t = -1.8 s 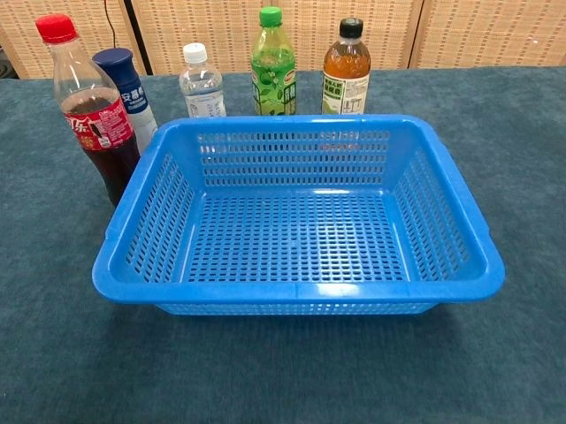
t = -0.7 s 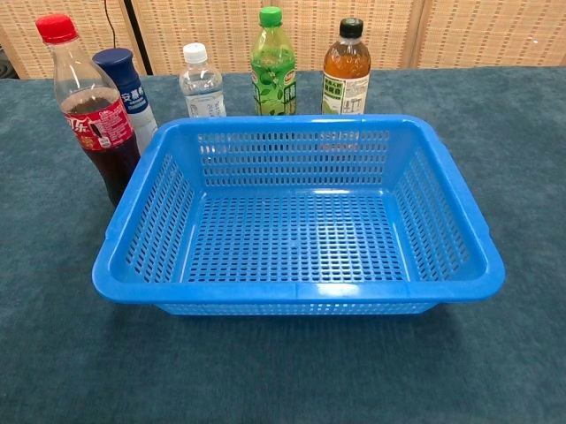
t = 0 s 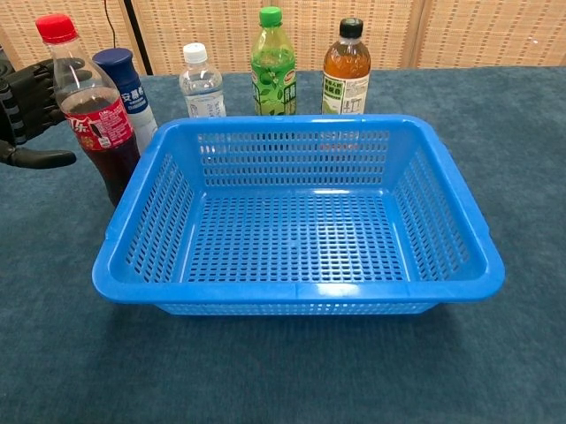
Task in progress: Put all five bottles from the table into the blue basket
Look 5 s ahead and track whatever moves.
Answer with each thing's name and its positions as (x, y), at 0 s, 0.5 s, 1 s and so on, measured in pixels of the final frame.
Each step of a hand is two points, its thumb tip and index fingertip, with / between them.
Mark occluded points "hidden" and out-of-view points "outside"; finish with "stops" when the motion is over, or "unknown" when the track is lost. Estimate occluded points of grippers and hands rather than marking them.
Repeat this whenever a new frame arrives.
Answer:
cola bottle with red cap: (96, 119) (98, 123) (69, 68) (67, 43) (152, 135) (160, 202) stops
left robot hand: (73, 158)/(83, 63) (104, 120)/(117, 81) outside outside (141, 132)/(190, 52) (138, 204)/(204, 62) outside outside outside outside outside
right robot hand: outside outside outside outside outside outside outside outside (393, 92)/(376, 22) (349, 96)/(344, 34) (335, 93)/(337, 43)

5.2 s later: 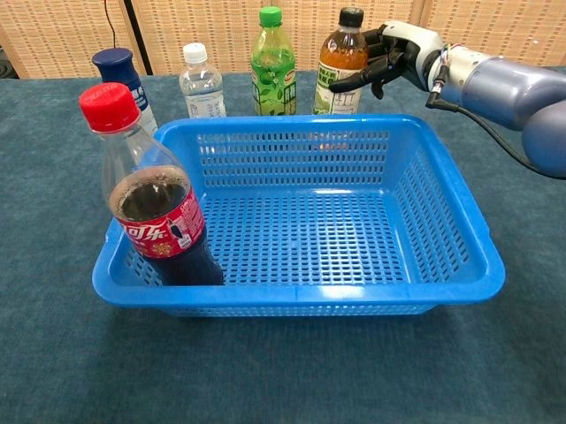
amber tea bottle with black cap: (339, 81) (363, 22) (460, 32) (506, 82) (472, 148) (443, 218) (383, 247) (370, 251) stops
blue and white yogurt bottle: (131, 108) (131, 108) (131, 108) (131, 108) (131, 108) (131, 108) (131, 108) (131, 108) (131, 108) (131, 108) (120, 73)
blue plastic basket: (296, 214) (296, 214) (296, 214) (296, 214) (297, 216) (304, 224) (312, 232) stops
left robot hand: outside outside outside outside outside outside outside outside (73, 125)/(69, 43) (122, 128)/(121, 80) (128, 92)/(130, 60)
right robot hand: (331, 87)/(334, 45) (362, 15)/(362, 8) (482, 15)/(473, 0) (534, 87)/(529, 11) (484, 171)/(471, 73) (474, 241)/(431, 135) (535, 192)/(462, 50) outside outside outside outside

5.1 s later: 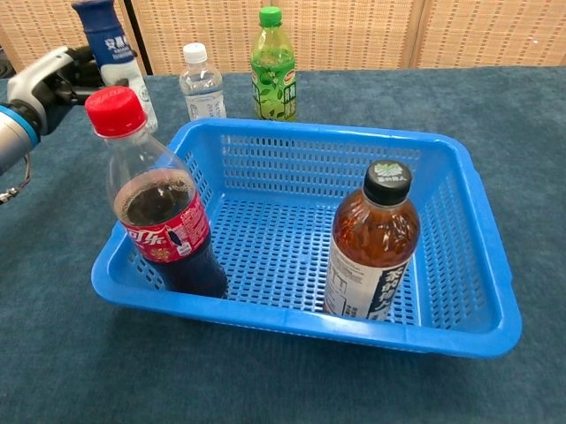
amber tea bottle with black cap: (370, 250) (370, 250) (370, 250) (370, 250) (370, 250) (370, 250) (370, 250) (370, 250) (370, 250) (373, 250) (381, 249)
blue and white yogurt bottle: (118, 64) (143, 39) (256, 116) (283, 241) (276, 241) (275, 241) (275, 241) (275, 241) (275, 241) (289, 246) (324, 258)
clear water bottle with white cap: (204, 101) (204, 101) (204, 101) (204, 101) (204, 101) (204, 101) (204, 101) (200, 92) (197, 58) (218, 83) (260, 223)
left robot hand: (126, 83)/(129, 52) (141, 50)/(169, 9) (248, 140)/(289, 105) (243, 129)/(279, 10) (107, 47)/(102, 2) (135, 93)/(124, 33) (204, 113)/(195, 56) (223, 96)/(214, 56) (216, 66)/(210, 49) outside (277, 136)/(328, 29)

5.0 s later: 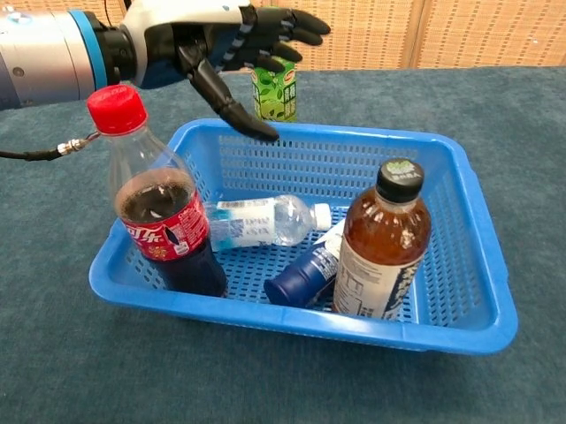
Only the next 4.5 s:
amber tea bottle with black cap: (381, 249) (390, 252) (390, 252) (390, 252) (390, 252) (390, 252) (390, 252) (392, 252) (401, 254) (403, 254)
blue and white yogurt bottle: (324, 258) (332, 259) (332, 259) (332, 259) (332, 259) (332, 259) (332, 259) (333, 260) (338, 262) (338, 262)
clear water bottle with white cap: (260, 223) (262, 229) (262, 229) (262, 229) (262, 229) (262, 229) (262, 229) (261, 231) (258, 237) (258, 237)
green tea bottle with green cap: (274, 79) (274, 79) (274, 79) (277, 79) (288, 57) (305, 12) (304, 25) (279, 104) (246, 151) (236, 150)
left robot hand: (277, 136)/(328, 29) (218, 28)/(221, 0) (245, 70)/(231, 12) (280, 85)/(268, 35) (296, 55)/(291, 29) (309, 2)/(308, 0) outside (268, 94)/(317, 47) (145, 78)/(175, 3) (40, 59)/(40, 0)

